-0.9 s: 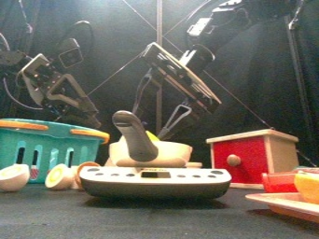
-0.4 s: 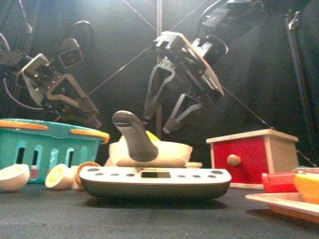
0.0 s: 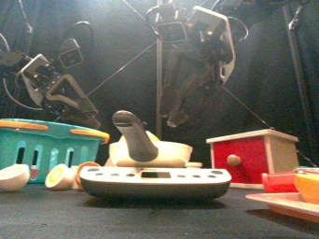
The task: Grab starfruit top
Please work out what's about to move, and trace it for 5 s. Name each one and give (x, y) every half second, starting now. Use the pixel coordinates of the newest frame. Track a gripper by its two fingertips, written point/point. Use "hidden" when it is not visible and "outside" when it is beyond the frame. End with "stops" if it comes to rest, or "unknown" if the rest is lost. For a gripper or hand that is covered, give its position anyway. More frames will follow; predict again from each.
green starfruit top: (148, 142) (148, 142) (148, 143) (149, 144) (149, 144) (150, 143) (151, 144) (151, 144) (151, 144) (152, 145) (154, 145)
right gripper: (162, 115)/(171, 126) (152, 128)/(162, 135) (148, 138)/(159, 142) (145, 143)/(159, 145) (145, 141)/(158, 143) (145, 140)/(157, 141) (143, 138)/(157, 141) (140, 137)/(157, 141) (139, 141)/(157, 144) (139, 146)/(157, 147) (140, 151)/(160, 151)

